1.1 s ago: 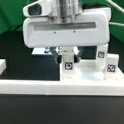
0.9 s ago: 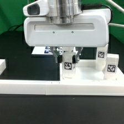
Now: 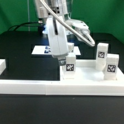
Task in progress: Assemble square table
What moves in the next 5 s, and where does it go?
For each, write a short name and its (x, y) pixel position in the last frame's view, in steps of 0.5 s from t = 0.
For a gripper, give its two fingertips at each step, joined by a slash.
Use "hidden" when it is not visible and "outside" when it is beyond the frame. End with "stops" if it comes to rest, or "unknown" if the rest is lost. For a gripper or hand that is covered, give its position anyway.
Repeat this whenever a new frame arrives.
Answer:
gripper: (62, 60)/(63, 64) (62, 60)/(73, 66) (59, 61)/(77, 65) (58, 63)/(80, 64) (64, 63)/(74, 64) (66, 62)/(73, 65) (70, 62)/(69, 66) (69, 62)/(73, 67) (64, 62)/(79, 66) (58, 65)/(82, 64) (63, 65)/(75, 65)

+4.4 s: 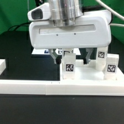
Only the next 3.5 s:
gripper: (60, 64)/(84, 64) (61, 65)/(78, 65) (65, 64)/(73, 66) (69, 64)/(70, 67) (71, 64)/(68, 68) (72, 63)/(65, 67) (74, 61)/(62, 69) (81, 45)/(68, 52)

